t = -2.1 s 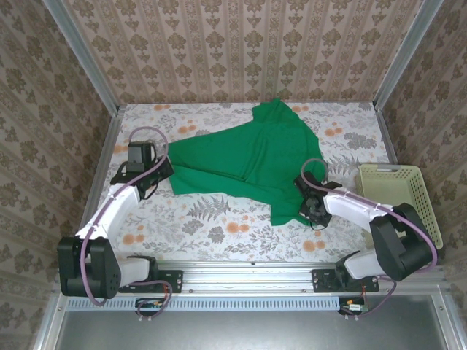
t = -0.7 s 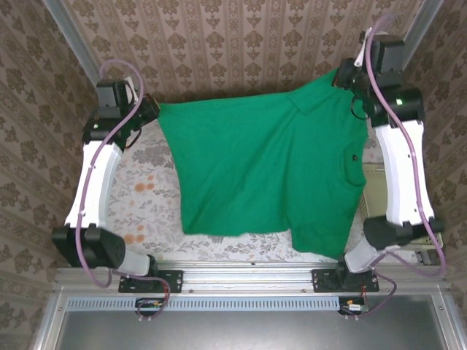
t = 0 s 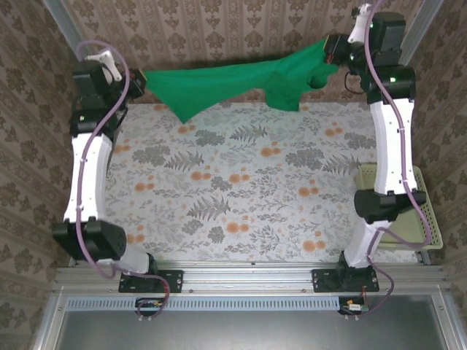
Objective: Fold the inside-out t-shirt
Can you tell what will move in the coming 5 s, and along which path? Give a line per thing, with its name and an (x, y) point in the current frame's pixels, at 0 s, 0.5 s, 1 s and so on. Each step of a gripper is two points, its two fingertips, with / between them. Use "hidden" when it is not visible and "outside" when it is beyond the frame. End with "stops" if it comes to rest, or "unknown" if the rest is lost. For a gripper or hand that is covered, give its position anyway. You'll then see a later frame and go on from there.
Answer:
green t-shirt: (241, 82) (248, 152) (250, 182) (247, 171) (247, 168) (247, 168) (247, 168) (247, 168) (242, 170) (242, 170) (250, 181)
robot's left gripper: (141, 74)/(141, 74) (174, 180)/(175, 180) (171, 219)/(171, 219) (166, 207)/(166, 207) (166, 189)/(168, 187) (167, 182)/(179, 176) (183, 203)/(194, 198) (182, 203)/(194, 198) (176, 207)/(188, 201) (178, 202)/(190, 195) (176, 209)/(189, 202)
robot's right gripper: (330, 40)/(330, 41) (316, 165)/(317, 165) (324, 209)/(325, 209) (318, 176)/(319, 177) (310, 159)/(313, 161) (297, 162)/(310, 166) (283, 188)/(298, 190) (272, 166)/(287, 169) (284, 145)/(298, 149) (295, 185)/(309, 191) (311, 195)/(325, 203)

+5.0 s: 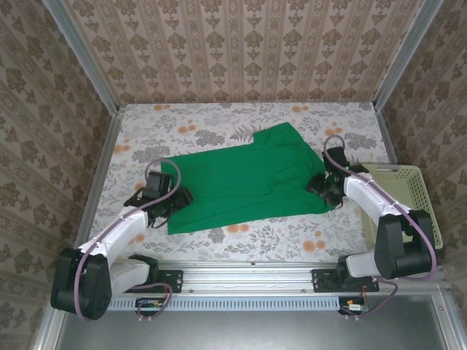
green t-shirt: (250, 181) (250, 181) (250, 181) (250, 181) (250, 181) (250, 181) (250, 180) (251, 190) (253, 195) stops
robot's left gripper: (174, 205)/(188, 197) (152, 162)/(165, 151) (153, 162)/(165, 153) (155, 161)/(163, 155) (162, 158)/(164, 157) (168, 159)/(169, 159) (160, 158)/(160, 158) (158, 171)/(158, 171) (155, 196)/(156, 195) (152, 203)/(162, 196) (176, 195)/(186, 190)
robot's right gripper: (311, 190)/(325, 198) (300, 128)/(317, 134) (289, 116)/(305, 121) (284, 122)/(298, 126) (286, 126)/(288, 127) (294, 127)/(295, 127) (297, 126)/(298, 127) (308, 147)/(308, 147) (319, 168)/(320, 168) (319, 175)/(330, 182) (287, 173)/(300, 178)

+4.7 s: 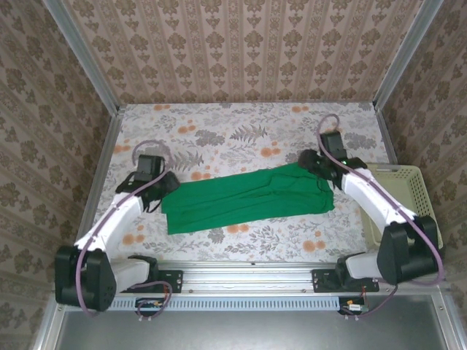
green t-shirt: (253, 198) (253, 198) (253, 197) (253, 197) (258, 197) (261, 195) (255, 196) (239, 205) (232, 207) stops
robot's left gripper: (163, 188)/(173, 182) (174, 200)/(184, 194) (169, 197)/(183, 189) (167, 204)/(181, 195) (164, 206)/(178, 197) (181, 208)/(196, 201) (187, 209)/(200, 203) (194, 207)/(204, 202) (193, 209)/(202, 204) (168, 212)/(181, 204) (195, 203)/(215, 199)
robot's right gripper: (303, 160)/(316, 166) (297, 176)/(308, 183) (308, 174)/(328, 183) (308, 184)/(326, 189) (310, 184)/(311, 185) (327, 166)/(328, 166) (299, 153)/(300, 153) (241, 179)/(242, 178) (216, 188)/(217, 188) (205, 188)/(221, 182) (257, 179)/(273, 177)

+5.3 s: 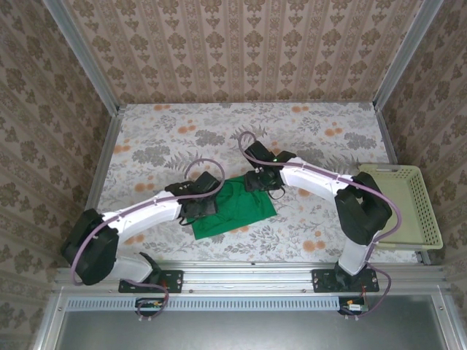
robot's left gripper: (196, 209)/(210, 206) (182, 212)/(197, 208) (189, 193)/(197, 190) (171, 197)/(181, 193) (196, 204)/(215, 202) (191, 220)/(200, 218) (188, 217)/(202, 215) (206, 213)/(217, 212) (196, 228)/(197, 227) (173, 225)/(187, 220) (188, 192)/(195, 189)
robot's right gripper: (250, 185)/(266, 184) (252, 190)/(268, 188) (248, 197)/(264, 194) (252, 195)/(268, 192) (254, 193)/(270, 190) (259, 195)/(275, 193) (259, 195)/(275, 192) (261, 197)/(277, 194) (262, 197)/(278, 194) (261, 192)/(277, 189) (244, 173)/(258, 170)

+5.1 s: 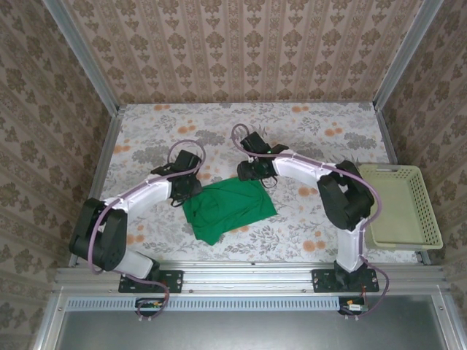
green t-shirt: (228, 208) (231, 205) (240, 198) (241, 197) (242, 196) (242, 193) (242, 189) (243, 189) (245, 188) (239, 160) (231, 126)
robot's left gripper: (189, 191)/(193, 190) (182, 195)/(182, 195) (224, 153)/(229, 153) (190, 170)/(206, 167) (201, 188)/(208, 184) (213, 163)/(213, 163) (197, 163)/(211, 158) (202, 177)/(214, 171) (217, 171)/(223, 168) (219, 169)/(220, 168) (208, 115)/(209, 115)
robot's right gripper: (243, 174)/(256, 172) (255, 175)/(261, 175) (276, 207)/(283, 208) (269, 190)/(280, 190) (269, 200)/(280, 200) (267, 207)/(277, 207) (265, 202)/(280, 202) (252, 162)/(267, 162) (251, 163)/(259, 163) (256, 170)/(257, 170) (250, 111)/(251, 111)

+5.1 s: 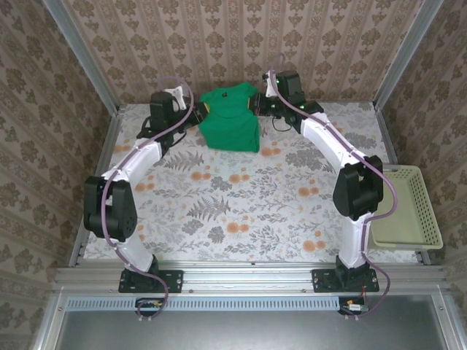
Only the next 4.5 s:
green t-shirt: (230, 119) (236, 177) (234, 189) (230, 190) (225, 192) (224, 191) (231, 185) (270, 162) (293, 148) (293, 148)
robot's left gripper: (206, 108)/(207, 108) (225, 179)/(226, 179) (204, 186)/(205, 186) (189, 190)/(202, 184) (193, 188)/(206, 183) (191, 194)/(200, 190) (162, 185)/(179, 175) (155, 188)/(173, 177) stops
robot's right gripper: (250, 103)/(251, 103) (259, 172)/(260, 172) (244, 168)/(245, 168) (246, 172)/(258, 172) (226, 191)/(244, 182) (232, 194)/(251, 185) (231, 189)/(251, 180) (298, 147)/(319, 144) (287, 146)/(307, 137) (283, 144)/(300, 135)

